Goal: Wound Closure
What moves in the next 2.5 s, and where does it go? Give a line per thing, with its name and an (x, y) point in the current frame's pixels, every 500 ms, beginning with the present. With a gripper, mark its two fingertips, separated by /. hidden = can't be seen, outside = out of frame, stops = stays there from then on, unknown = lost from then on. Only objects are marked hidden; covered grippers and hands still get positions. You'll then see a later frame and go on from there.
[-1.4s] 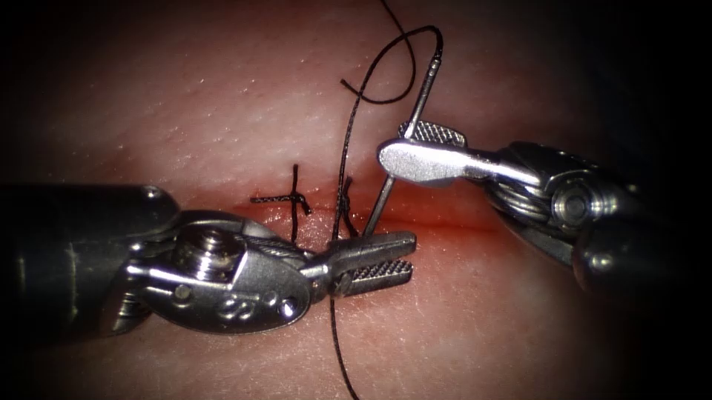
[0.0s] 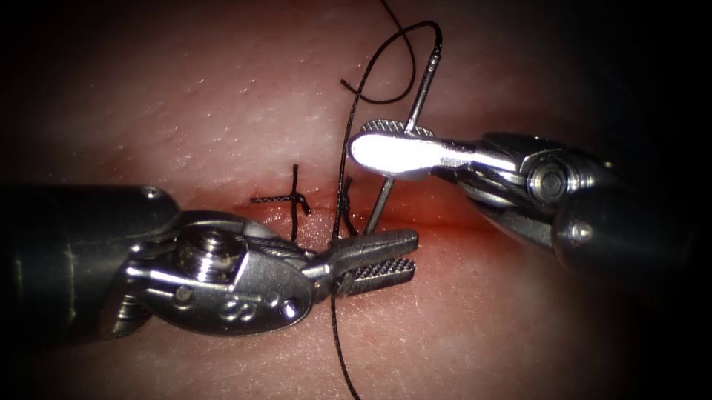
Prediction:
curved metal suture needle: (393, 172) (389, 181) (390, 184) (400, 182) (408, 181) (408, 182)
left gripper: (417, 239)/(414, 269) (390, 185)/(406, 288) (368, 154)/(396, 303) (357, 160)/(386, 308) (352, 168)/(379, 310) (354, 171)/(379, 308)
right gripper: (352, 148)/(364, 127) (352, 142)/(358, 132) (355, 137)/(358, 133) (366, 135)/(370, 131) (375, 135)/(378, 131) (375, 136)/(378, 132)

